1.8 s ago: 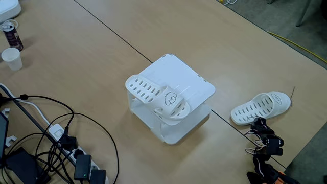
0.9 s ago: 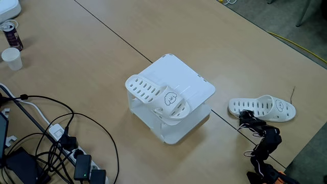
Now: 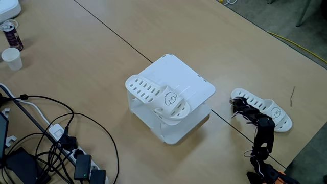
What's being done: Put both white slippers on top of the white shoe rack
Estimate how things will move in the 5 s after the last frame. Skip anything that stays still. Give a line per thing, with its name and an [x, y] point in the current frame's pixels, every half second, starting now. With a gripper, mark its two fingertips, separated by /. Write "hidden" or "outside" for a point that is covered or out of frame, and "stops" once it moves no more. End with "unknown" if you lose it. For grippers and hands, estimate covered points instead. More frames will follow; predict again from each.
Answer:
gripper: [234, 100]/[234, 101] [244, 93]/[243, 93] [260, 86]/[259, 86] [293, 97]/[293, 97] [294, 115]/[293, 116] [275, 114]/[274, 114] [278, 105]/[277, 106] [258, 104]/[257, 104] [251, 111]/[249, 116] [250, 111]/[249, 116] [241, 114]/[240, 119]

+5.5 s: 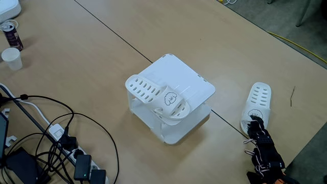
white slipper with dog drawing: [256, 109] [256, 109] [256, 109] [256, 109] [256, 108] [256, 108] [256, 107] [256, 103] [253, 87] [250, 70] [237, 59]
gripper: [251, 115]/[249, 120] [252, 115]/[250, 120] [257, 112]/[255, 117] [257, 112]/[254, 117] [253, 113]/[251, 117] [256, 114]/[254, 118] [258, 111]/[255, 115] [256, 111]/[255, 112] [257, 91]/[256, 91] [260, 71]/[260, 71] [240, 64]/[240, 65]

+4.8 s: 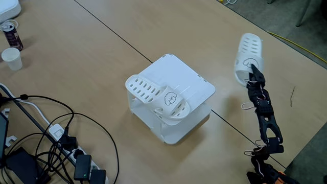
white slipper with dog drawing: [249, 60] [218, 58] [189, 69] [183, 77] [183, 79] stops
gripper: [251, 65]/[251, 66] [224, 65]/[224, 65] [199, 74]/[198, 75] [194, 80]/[194, 81] [194, 83]/[193, 85] [196, 81]/[194, 86] [199, 78]/[198, 83] [194, 84]/[194, 89] [199, 84]/[198, 89] [207, 86]/[205, 91] [214, 94]/[213, 95]

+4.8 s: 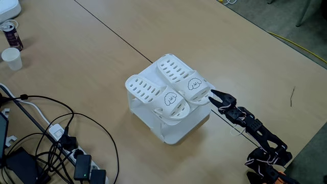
gripper: [211, 91]/[210, 95] [214, 98]/[214, 99] [211, 103]/[211, 103] [209, 98]/[209, 99] [209, 99]/[209, 100] [211, 100]/[211, 100] [211, 100]/[211, 100] [207, 96]/[207, 97] [210, 99]/[210, 99] [215, 101]/[215, 101] [224, 104]/[223, 104]

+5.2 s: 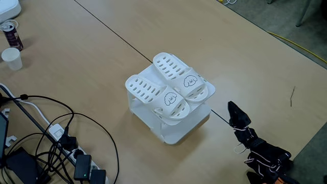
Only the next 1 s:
gripper: [229, 101]/[229, 102] [267, 116]/[266, 116] [290, 142]/[290, 142]

